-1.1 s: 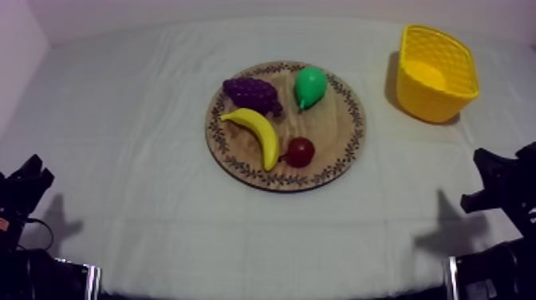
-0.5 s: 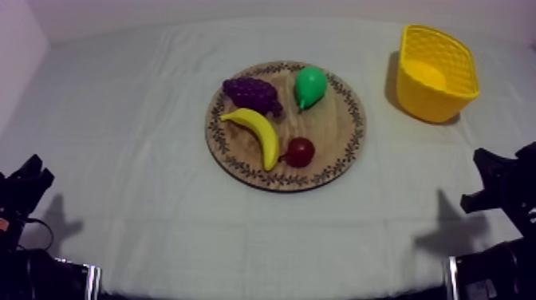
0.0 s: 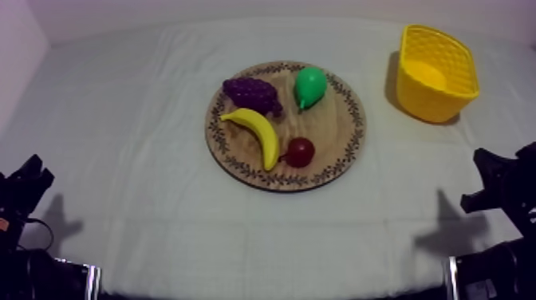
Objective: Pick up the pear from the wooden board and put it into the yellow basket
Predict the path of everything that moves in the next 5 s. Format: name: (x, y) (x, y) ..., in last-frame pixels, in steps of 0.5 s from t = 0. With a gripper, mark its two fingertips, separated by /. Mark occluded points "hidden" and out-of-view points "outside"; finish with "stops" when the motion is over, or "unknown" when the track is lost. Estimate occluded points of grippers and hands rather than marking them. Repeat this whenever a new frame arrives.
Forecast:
robot's right gripper: (479, 154)/(479, 154) (479, 151)/(480, 151) (534, 71)/(534, 70) outside outside (342, 35)/(342, 35) (331, 58)/(332, 58) (298, 59)/(349, 55) (305, 64)/(355, 62) (298, 82)/(345, 78) (300, 85)/(331, 80)

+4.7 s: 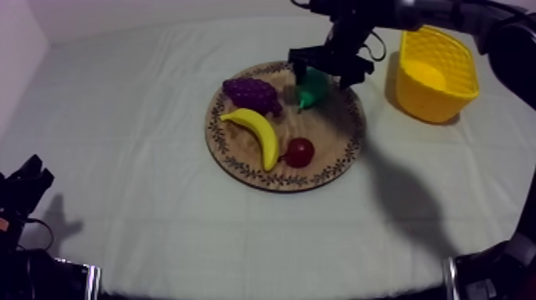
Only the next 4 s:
green toy pear: (312, 87) (310, 93) (375, 66) (436, 51) (451, 65) (443, 71) (437, 77) stops
robot's right gripper: (297, 87)/(342, 82) (297, 88)/(326, 82) (347, 51)/(377, 47) (432, 47)/(460, 46) (433, 63)/(459, 65) (421, 68)/(448, 70) (435, 63)/(460, 66) (477, 97)/(478, 97) (485, 161)/(485, 161)

